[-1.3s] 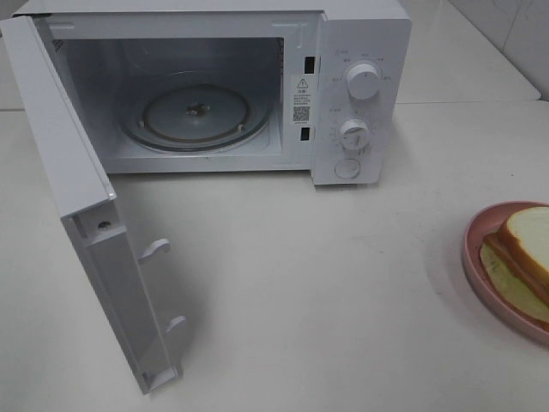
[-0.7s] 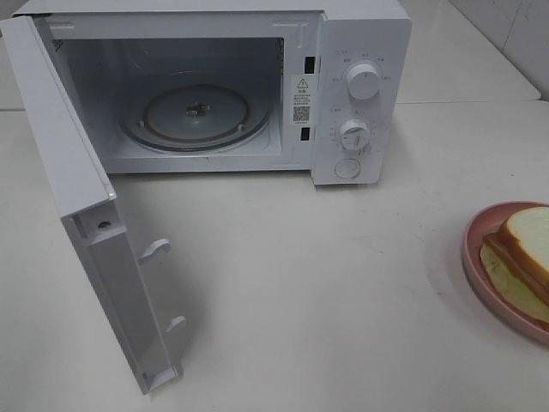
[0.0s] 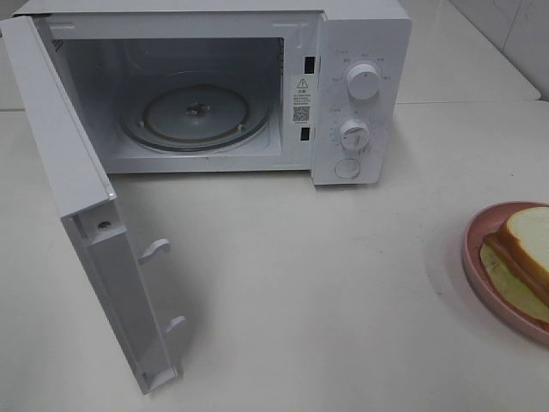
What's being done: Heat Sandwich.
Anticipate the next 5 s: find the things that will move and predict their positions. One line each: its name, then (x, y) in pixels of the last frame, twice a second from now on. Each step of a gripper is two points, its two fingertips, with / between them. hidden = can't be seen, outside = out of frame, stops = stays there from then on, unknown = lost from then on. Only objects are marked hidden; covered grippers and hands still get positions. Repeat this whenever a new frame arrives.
white microwave door: (82, 192) (82, 192) (82, 192) (82, 192) (82, 192) (82, 192) (82, 192) (82, 192) (84, 192) (91, 189) (147, 157)
black robot gripper: outside outside outside outside outside outside outside outside outside (45, 142)/(62, 189) (96, 118)/(119, 161)

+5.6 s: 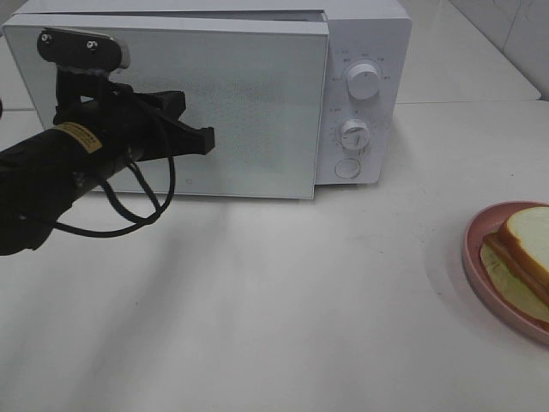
black robot gripper: (184, 102)/(213, 140) (229, 88)/(265, 120) (264, 83)/(303, 113) (261, 92)/(300, 121) (247, 119)/(285, 146) (278, 174)/(287, 204) (192, 206)/(202, 257) (20, 146)/(47, 220) outside outside outside

